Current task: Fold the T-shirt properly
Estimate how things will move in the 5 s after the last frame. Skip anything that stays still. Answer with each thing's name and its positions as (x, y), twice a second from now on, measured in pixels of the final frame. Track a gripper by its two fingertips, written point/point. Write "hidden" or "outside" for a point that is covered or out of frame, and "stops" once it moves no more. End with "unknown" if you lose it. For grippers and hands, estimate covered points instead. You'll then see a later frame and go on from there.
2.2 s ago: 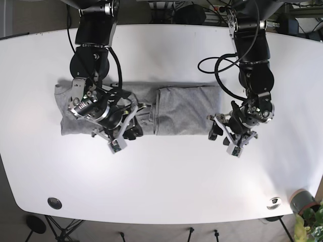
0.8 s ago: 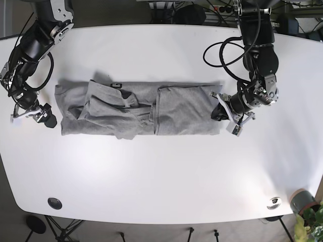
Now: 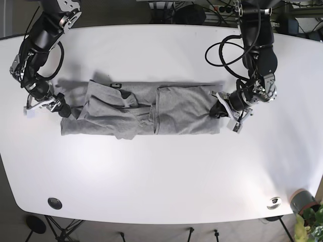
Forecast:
grey T-shirt with black lettering: (140, 109) (141, 109) (142, 109) (136, 111) (133, 114) (132, 116) (132, 115) (133, 112) (133, 110) stops
robot's left gripper: (214, 116)/(214, 116) (215, 116)/(215, 115) (215, 115)/(215, 115) (211, 116)/(210, 116) (180, 118)/(180, 118) (166, 116)/(165, 115) (165, 116)/(165, 115) (165, 115)/(165, 115) (168, 120)/(168, 119) (188, 136)/(188, 136) (152, 127)/(152, 126)
robot's right gripper: (67, 114)/(59, 107) (79, 120)/(70, 114) (77, 115)/(76, 114) (70, 120)/(69, 119) (88, 129)/(86, 130) (130, 128)/(128, 129) (152, 119)/(150, 120) (161, 116)/(144, 125) (149, 115)/(131, 127) (120, 132)/(108, 137) (114, 144)/(109, 144)

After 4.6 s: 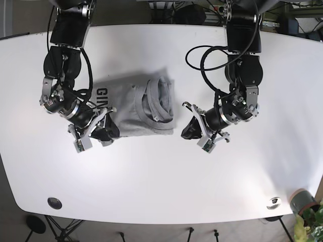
grey T-shirt with black lettering: (133, 109) (133, 109) (138, 113) (143, 116) (145, 117) (146, 118) (148, 120) (153, 119) (168, 121) (174, 122) (176, 123)
robot's left gripper: (186, 137)/(185, 137) (152, 124)/(151, 124) (161, 124)/(161, 124) (167, 134)/(167, 134) (172, 127)/(172, 126) (182, 105)/(182, 105) (185, 124)/(185, 124) (189, 137)/(189, 137) (187, 152)/(187, 152) (194, 169)/(194, 168) (197, 172)/(180, 165)
robot's right gripper: (117, 136)/(108, 139) (111, 142)/(107, 142) (108, 136)/(104, 136) (105, 137)/(101, 138) (100, 140)/(95, 140) (110, 139)/(106, 140) (111, 130)/(106, 131) (119, 114)/(115, 116) (143, 102)/(138, 104) (152, 99)/(148, 102) (148, 103)/(143, 106)

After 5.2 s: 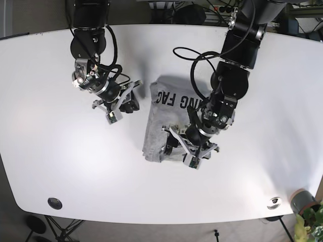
grey T-shirt with black lettering: (176, 123) (175, 123) (182, 125) (220, 129) (292, 119) (317, 97) (320, 94) stops
robot's left gripper: (186, 161)/(169, 155) (183, 134)/(166, 129) (193, 131)/(178, 125) (243, 126)/(228, 123) (301, 114)/(287, 112) outside/(313, 94) outside/(320, 111) (298, 131)/(283, 127) (257, 135)/(240, 132) (236, 106)/(217, 103) (234, 67)/(215, 63)
robot's right gripper: (137, 109)/(132, 111) (117, 116)/(113, 118) (118, 118)/(113, 119) (119, 118)/(114, 119) (118, 120)/(113, 121) (117, 117)/(111, 118) (120, 113)/(115, 115) (117, 115)/(111, 117) (107, 129)/(101, 132) (95, 111)/(89, 112) (91, 76)/(85, 77)

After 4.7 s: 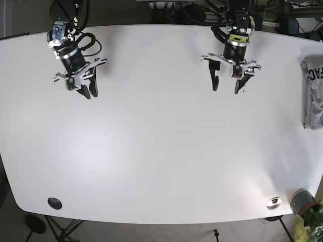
black T-shirt with colourful print: hidden hidden (72, 177) (134, 106) stops
robot's left gripper: (235, 90)/(216, 88) (234, 52)/(215, 48) (233, 24)/(215, 21) (234, 40)/(216, 37) (234, 51)/(216, 48) (234, 53)/(215, 50) (234, 53)/(215, 50) (232, 52)/(214, 49) (232, 58)/(214, 55) stops
robot's right gripper: (95, 95)/(89, 97) (94, 59)/(88, 60) (88, 31)/(83, 32) (90, 41)/(84, 43) (89, 57)/(84, 58) (93, 88)/(80, 92) (104, 123)/(89, 129) (114, 135)/(100, 142) (115, 146)/(102, 151) (122, 140)/(110, 146) (125, 134)/(113, 140)

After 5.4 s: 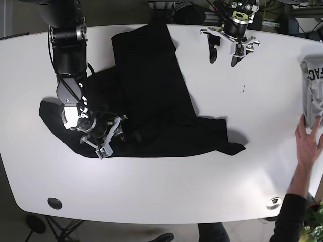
black T-shirt with colourful print: (135, 105) (135, 107) (134, 108) (133, 110) (133, 128) (129, 147) (118, 161) (118, 161) (118, 161) (118, 163) (118, 163)
robot's left gripper: (233, 60)/(215, 57) (233, 62)/(215, 59) (221, 61)/(203, 56) (204, 57)/(185, 51) (186, 51)/(169, 42) (185, 52)/(168, 43) (170, 59)/(153, 50) (157, 73)/(141, 63) (151, 76)/(136, 66) (141, 84)/(128, 73) (137, 84)/(136, 83)
robot's right gripper: (125, 138)/(113, 144) (119, 141)/(118, 141) (119, 149)/(117, 150) (112, 181)/(111, 182) (107, 226)/(105, 227) outside outside outside outside stops

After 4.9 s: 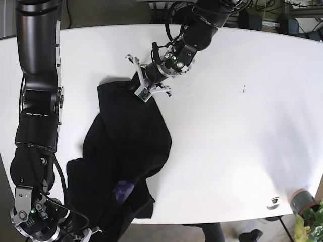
black T-shirt with colourful print: (118, 163) (128, 163) (146, 166) (164, 172) (177, 196) (174, 191) (168, 179) (164, 163) (164, 143) (164, 122) (164, 110)
robot's left gripper: (136, 82)/(135, 82) (181, 98)/(180, 98) (235, 112)/(234, 112) (268, 142)/(267, 142) (296, 185)/(295, 185) (309, 188)/(308, 188) (297, 171)/(296, 171) (293, 143)/(292, 143) (289, 111)/(288, 111) (300, 85)/(299, 85) (300, 81)/(299, 81)
robot's right gripper: outside outside outside outside outside outside (46, 232)/(45, 232) (46, 187)/(44, 187) (49, 142)/(48, 142) (46, 105)/(44, 105) (48, 87)/(46, 87)

